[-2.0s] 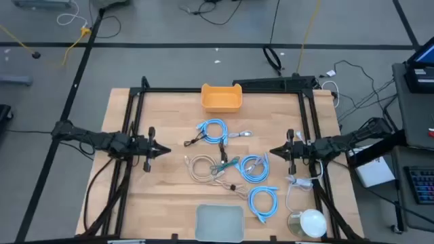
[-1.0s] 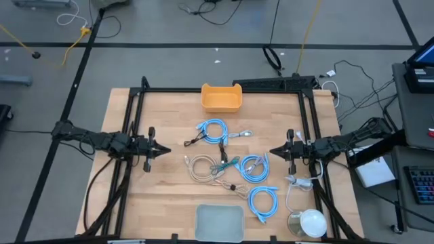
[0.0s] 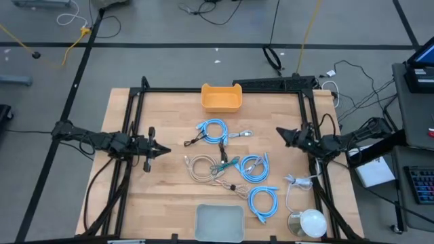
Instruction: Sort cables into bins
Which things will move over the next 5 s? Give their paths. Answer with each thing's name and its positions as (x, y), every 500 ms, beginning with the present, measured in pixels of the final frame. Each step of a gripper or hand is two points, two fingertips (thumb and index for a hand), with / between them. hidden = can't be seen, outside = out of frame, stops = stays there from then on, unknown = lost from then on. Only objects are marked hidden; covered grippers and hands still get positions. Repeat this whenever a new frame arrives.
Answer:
robot's left gripper: (172, 151)/(171, 152) (172, 151)/(171, 152) (172, 151)/(171, 152) (151, 124)/(150, 124) (148, 120)/(147, 120) (173, 129)/(173, 130) (198, 136)/(198, 137) (197, 133)/(199, 137) (203, 119)/(205, 127) (193, 128)/(194, 135) (197, 138)/(198, 145)
robot's right gripper: (276, 129)/(276, 129) (277, 127)/(277, 127) (279, 124)/(279, 124) (279, 124)/(279, 124) (279, 124)/(279, 124) (279, 124)/(279, 124) (279, 122)/(279, 122) (271, 121)/(276, 117) stops

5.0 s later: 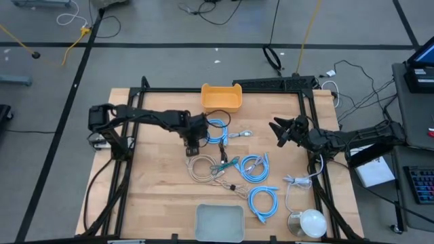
small black bundled cable: (195, 140) (195, 140) (192, 140) (195, 118) (204, 94) (208, 96) (214, 97) (221, 97) (223, 99) (222, 101) (221, 104)
robot's left gripper: (197, 138)/(198, 145) (192, 136)/(194, 143) (193, 142)/(193, 143) (197, 116)/(197, 116) (214, 88)/(214, 88) (213, 96)/(213, 96) (211, 98)/(211, 98) (222, 97)/(222, 97) (224, 101)/(224, 101) (222, 104)/(222, 104) (222, 100)/(223, 105)

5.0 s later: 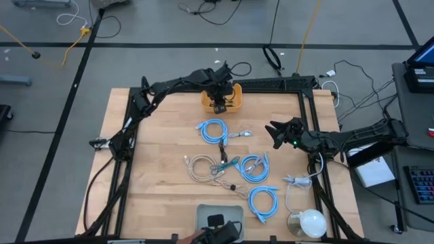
robot's left gripper: (222, 100)/(223, 105) (223, 84)/(225, 89) (210, 134)/(210, 139) (201, 139)/(202, 144) (199, 128)/(201, 132) stops
robot's right gripper: (266, 125)/(270, 122) (266, 125)/(270, 122) (267, 121)/(270, 118) (251, 137)/(255, 129) (245, 139)/(245, 131) (243, 140)/(242, 132) (240, 135)/(240, 132) (240, 136)/(240, 135) (240, 136)/(240, 131) (241, 137)/(241, 134) (240, 132)/(240, 130)

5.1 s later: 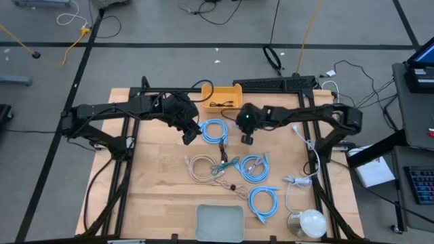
small silver bundled cable: (241, 126) (231, 99) (231, 98) (223, 98) stops
hand on the right: outside outside (253, 243)/(250, 237) (243, 243)/(239, 234) (241, 242)/(235, 232) (242, 241)/(236, 229) (244, 242)/(238, 231) (244, 242)/(238, 230) outside outside outside
robot's left gripper: (200, 128)/(201, 133) (200, 128)/(201, 133) (199, 131)/(201, 136) (199, 129)/(200, 134) (198, 130)/(200, 135) (198, 131)/(199, 137) (198, 131)/(199, 136) (198, 131)/(199, 136) (198, 131)/(200, 136) (200, 130)/(201, 135) (190, 137)/(191, 142)
robot's right gripper: (238, 126)/(238, 124) (232, 100)/(232, 98) (232, 97)/(232, 96) (227, 100)/(227, 99) (219, 96)/(219, 95) (224, 96)/(224, 95) (225, 99)/(225, 98) (223, 102)/(223, 98) (224, 93)/(225, 88) (237, 119)/(238, 114) (245, 136)/(247, 132)

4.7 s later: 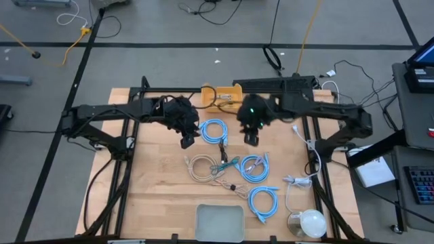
coiled blue cable: (214, 131) (214, 131) (214, 131) (214, 131) (214, 132) (213, 126) (210, 110) (214, 140) (225, 177) (233, 196) (239, 203)
robot's left gripper: (198, 130)/(200, 136) (195, 140)/(195, 146) (207, 133)/(206, 139) (209, 134)/(209, 140) (209, 141)/(208, 147) (208, 139)/(208, 139) (210, 121)/(210, 122) (213, 136)/(213, 137) (230, 189)/(230, 189) (234, 210)/(234, 211) (248, 220)/(248, 220)
robot's right gripper: (240, 132)/(241, 127) (242, 130)/(245, 126) (243, 134)/(245, 130) (262, 126)/(264, 121) (255, 126)/(257, 122) (254, 125)/(256, 121) (254, 126)/(256, 122) (258, 134)/(260, 129) (265, 146)/(265, 141) (265, 148)/(265, 143) (264, 153)/(265, 148)

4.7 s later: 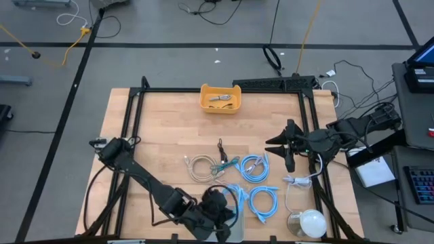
coiled blue cable: (234, 199) (243, 206) (252, 213) (256, 219) (259, 223) (263, 220) (268, 217) (257, 203) (256, 197) (253, 204) (248, 212)
robot's left gripper: (237, 214)/(237, 215) (248, 222)/(249, 222) (254, 226)/(254, 227) (261, 231)/(261, 232) (257, 242)/(257, 243) (263, 234)/(263, 235) (266, 229)/(266, 229) (255, 211)/(256, 214) (189, 146)/(190, 146) (202, 158)/(202, 158) (201, 163)/(202, 163)
robot's right gripper: (265, 149)/(266, 143) (263, 164)/(263, 158) (270, 206)/(265, 197) (263, 204)/(256, 191) (263, 204)/(256, 191) (268, 208)/(259, 196) (267, 207)/(263, 203) (260, 197)/(259, 196) (256, 188)/(255, 186) (249, 191)/(248, 190) (242, 209)/(242, 208)

